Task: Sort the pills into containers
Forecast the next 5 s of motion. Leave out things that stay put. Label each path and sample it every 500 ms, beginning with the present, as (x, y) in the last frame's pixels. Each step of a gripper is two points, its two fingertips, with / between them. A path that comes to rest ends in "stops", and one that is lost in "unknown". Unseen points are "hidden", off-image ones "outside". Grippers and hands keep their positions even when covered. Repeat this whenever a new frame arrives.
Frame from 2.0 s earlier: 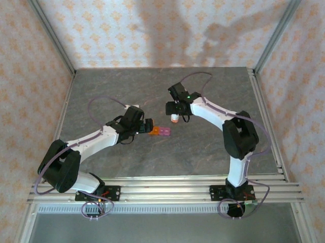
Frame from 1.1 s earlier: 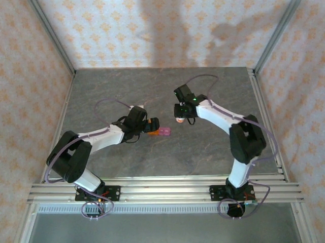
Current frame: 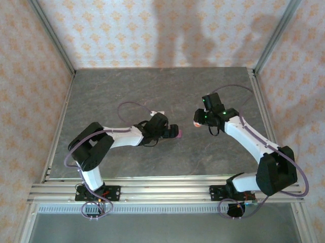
orange and pink pill organizer: (171, 133) (178, 133) stops
small white pill bottle: (199, 121) (201, 120) (196, 115) (179, 107) (165, 103) (161, 105) (158, 109) (157, 111) (157, 111) (157, 110) (156, 108)
white bottle cap: (200, 118) (202, 117) (199, 112) (183, 103) (169, 99) (165, 101) (161, 104) stops
robot's left gripper: (160, 130)/(175, 129) (166, 129)/(182, 129) (153, 118)/(171, 119) (137, 114)/(156, 120) (140, 105)/(156, 114) (147, 106)/(161, 115) (150, 106)/(161, 114) (153, 107)/(161, 113) stops
robot's right gripper: (198, 117)/(204, 118) (201, 116)/(207, 118) (196, 111)/(202, 113) (177, 101)/(183, 103) (164, 97)/(170, 99) (158, 101)/(163, 103) (155, 105)/(160, 106) (154, 105)/(159, 107) (154, 106)/(159, 107) (153, 106)/(159, 108) (153, 95)/(164, 100)

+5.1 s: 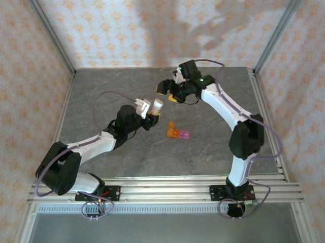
small white pill bottle: (156, 108) (161, 103) (164, 104) (163, 105) (163, 104) (161, 102) (161, 102) stops
white bottle cap: (158, 103) (164, 98) (168, 99) (167, 99) (166, 99) (164, 97) (165, 96) stops
robot's left gripper: (153, 110)/(159, 114) (158, 106)/(164, 110) (162, 107)/(167, 111) (162, 107)/(167, 111) (163, 106)/(168, 109) (158, 105)/(164, 109) stops
robot's right gripper: (157, 93)/(168, 98) (170, 94)/(180, 101) (166, 94)/(175, 100) (165, 98)/(169, 101) (163, 97)/(170, 98) (172, 90)/(180, 96) (162, 92)/(171, 99) (163, 95)/(167, 97) (164, 95)/(171, 97) (173, 90)/(183, 96) (174, 87)/(183, 95)

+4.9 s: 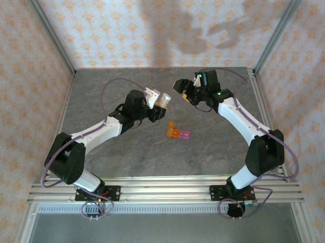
robot's right gripper: (174, 88)/(183, 96) (168, 90)/(177, 97) (167, 95)/(171, 98) (167, 93)/(170, 95) (166, 90)/(175, 95) (170, 88)/(178, 96) (165, 95)/(170, 99) (165, 95)/(169, 97) (165, 92)/(174, 96) (168, 87)/(176, 96) (164, 94)/(170, 100)

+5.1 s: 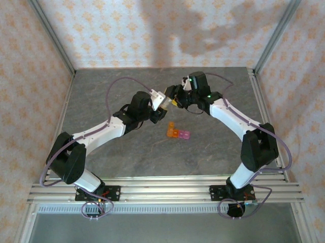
small white pill bottle: (165, 104) (165, 105) (165, 103) (165, 105) (165, 105) (166, 106) (167, 107) (165, 107) (161, 107) (158, 106) (158, 113)
robot's left gripper: (159, 105)/(165, 109) (161, 107)/(166, 111) (164, 107)/(168, 110) (160, 107)/(166, 111) (159, 106)/(165, 111) (160, 107)/(165, 111) (164, 111)/(169, 115) (166, 110)/(171, 113) (159, 109)/(164, 113) (155, 109)/(161, 112) (154, 112)/(160, 114)
robot's right gripper: (164, 95)/(169, 100) (166, 96)/(169, 99) (167, 92)/(175, 96) (170, 90)/(178, 97) (164, 94)/(170, 100) (165, 96)/(169, 99) (168, 98)/(171, 98) (177, 93)/(181, 94) (201, 108)/(206, 110) (203, 113)/(215, 117) (196, 111)/(208, 117)

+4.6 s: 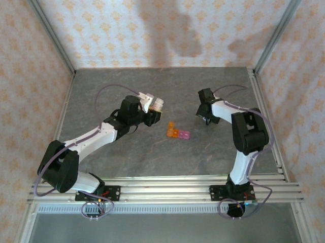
small white pill bottle: (157, 106) (158, 114) (159, 122) (160, 129) (163, 131) (164, 133) (164, 134) (164, 133) stops
robot's left gripper: (155, 110)/(161, 113) (155, 114)/(160, 116) (158, 124)/(163, 128) (158, 133)/(163, 137) (159, 136)/(164, 140) (160, 136)/(164, 140) (158, 137)/(163, 142) (158, 136)/(163, 140) (158, 135)/(163, 140) stops
robot's right gripper: (203, 114)/(214, 118) (195, 114)/(206, 119) (185, 126)/(197, 128) (186, 130)/(198, 132) stops

